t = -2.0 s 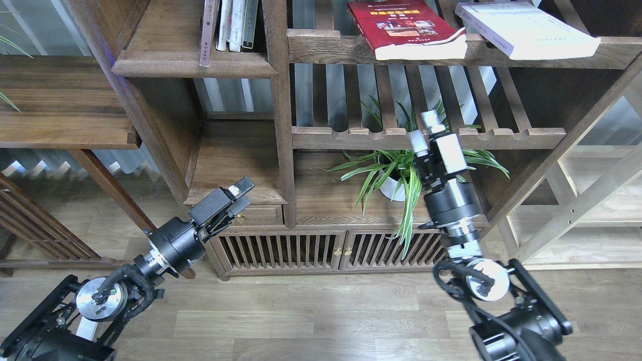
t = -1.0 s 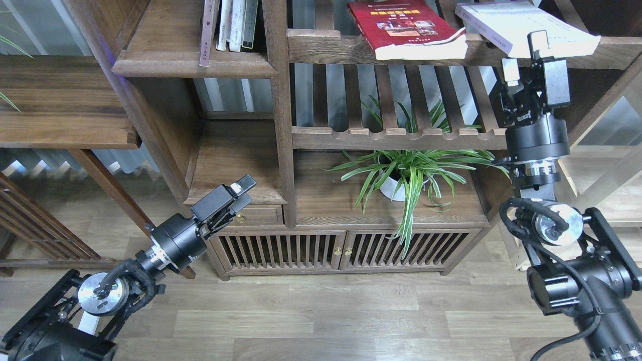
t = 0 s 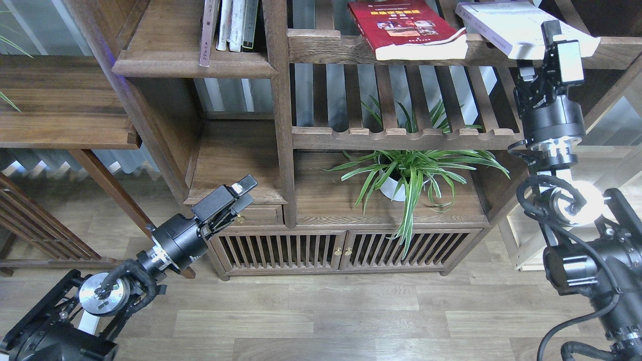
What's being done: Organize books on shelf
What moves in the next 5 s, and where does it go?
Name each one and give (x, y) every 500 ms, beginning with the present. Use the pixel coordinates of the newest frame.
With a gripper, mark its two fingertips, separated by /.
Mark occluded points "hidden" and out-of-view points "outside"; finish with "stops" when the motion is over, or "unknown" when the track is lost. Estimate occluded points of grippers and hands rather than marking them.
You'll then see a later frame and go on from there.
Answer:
white book: (527, 29) (527, 29) (527, 29) (527, 28) (526, 24) (552, 20) (602, 25) (631, 50) (622, 137) (580, 202) (499, 232)
robot's left gripper: (244, 172)/(274, 209) (242, 172)/(272, 210) (242, 172)/(272, 210) (236, 172)/(266, 209) (235, 172)/(266, 209) (235, 175)/(265, 213) (241, 181)/(269, 219) (243, 188)/(270, 226) (248, 196)/(273, 234) (250, 208)/(274, 247) (257, 223)/(280, 262)
robot's right gripper: (559, 40)/(502, 47) (551, 47)/(498, 54) (572, 37)/(517, 45) (558, 39)/(509, 46) (535, 35)/(533, 35) (556, 22)/(555, 23) (610, 28)/(608, 28) outside outside (610, 224)/(607, 223) (517, 249)/(515, 249)

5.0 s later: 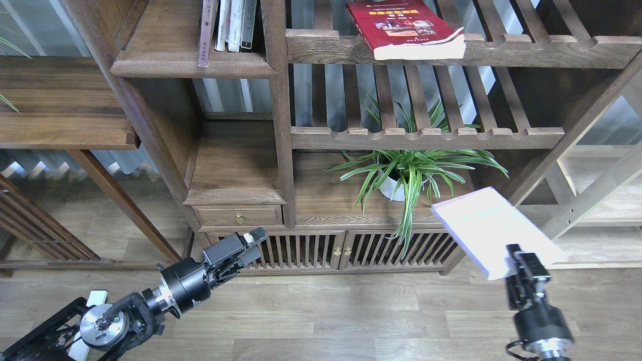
white book: (497, 233) (399, 230) (348, 218) (305, 222) (285, 237) (283, 239) (281, 240) (279, 241) (275, 240) (253, 235) (213, 219)
robot's left gripper: (257, 224)/(280, 263) (250, 227)/(276, 264) (238, 228)/(265, 261) (240, 238)/(267, 270) (261, 232)/(289, 259) (269, 233)/(289, 251) (283, 234)/(287, 237) (286, 235)/(287, 236) (281, 234)/(282, 235) (259, 226)/(260, 227) (214, 208)/(215, 208)
robot's right gripper: (515, 249)/(513, 249) (419, 244)/(417, 245) (371, 229)/(369, 229) (331, 229)/(329, 230) (311, 244)/(310, 245) (310, 244)/(308, 245) (306, 248)/(303, 250) (309, 246)/(299, 253) (316, 239)/(294, 257) (334, 224)/(298, 251) (363, 197)/(327, 219)

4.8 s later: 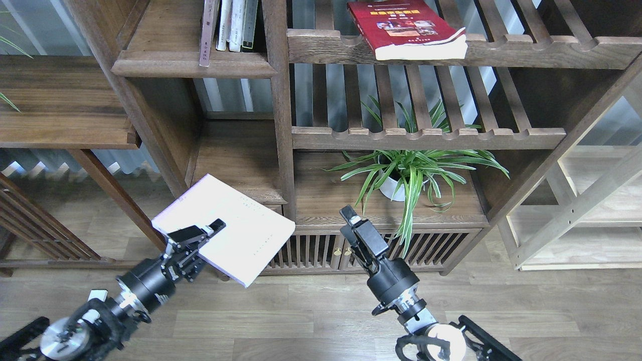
white book: (224, 230) (196, 201) (171, 173) (136, 128) (102, 83) (83, 53) (73, 33) (66, 27) (51, 23) (63, 18) (83, 15)
robot's left gripper: (232, 227)/(232, 228) (197, 189)/(197, 190) (188, 178)/(188, 179) (157, 155)/(158, 156) (136, 122)/(137, 123) (97, 44)/(99, 45) (71, 15)/(73, 18) (57, 6)/(59, 9) outside/(29, 1) outside outside
robot's right gripper: (361, 208)/(325, 231) (380, 178)/(341, 197) (388, 169)/(349, 186) (397, 157)/(356, 172) (401, 148)/(360, 163) (399, 143)/(359, 158) (396, 138)/(355, 153) (396, 132)/(355, 148) stops

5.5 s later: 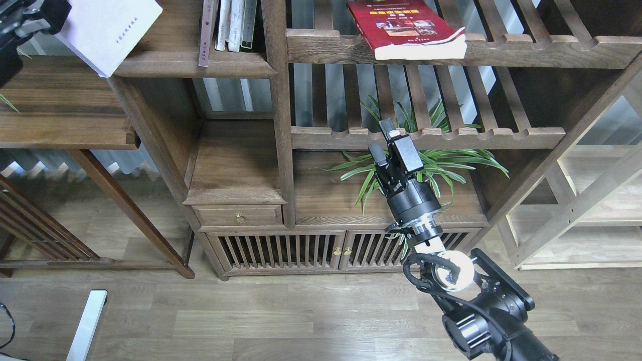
white book: (95, 12) (121, 10) (148, 7) (157, 6) (159, 6) (162, 5) (166, 7) (174, 10) (186, 13) (194, 13) (192, 16)
robot's left gripper: outside outside outside outside outside outside outside outside outside/(189, 0) outside outside/(201, 17)

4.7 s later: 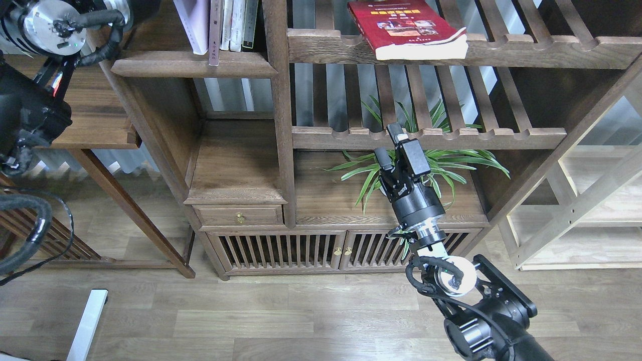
white book: (196, 12) (189, 20) (186, 21) (188, 20) (182, 23) stops
robot's left gripper: outside/(205, 2) outside/(196, 18) outside/(190, 18) outside/(194, 17) outside/(188, 14) outside/(192, 13) outside outside outside outside outside
robot's right gripper: (402, 133)/(360, 145) (402, 133)/(361, 145) (399, 135)/(357, 147) (400, 137)/(359, 149) (400, 137)/(359, 149) (400, 137)/(359, 149) (399, 138)/(358, 150) (398, 138)/(356, 151) (393, 140)/(352, 153) stops

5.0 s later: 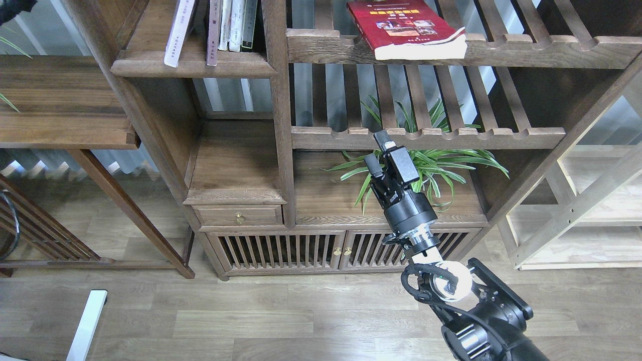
robot's left gripper: outside outside outside/(196, 50) (195, 40)/(233, 99) (192, 114)/(223, 161) (185, 127)/(216, 172) (185, 145)/(215, 188) (172, 140)/(204, 183) (160, 135)/(194, 178) (147, 129)/(184, 171) (138, 129)/(176, 171)
robot's right gripper: (390, 139)/(350, 154) (395, 137)/(353, 152) (395, 148)/(355, 163) (397, 147)/(357, 162) (411, 117)/(368, 134) (433, 113)/(389, 134) (435, 76)/(388, 101) (435, 77)/(388, 105) (424, 70)/(378, 100) (403, 57)/(356, 86) (400, 55)/(354, 82)

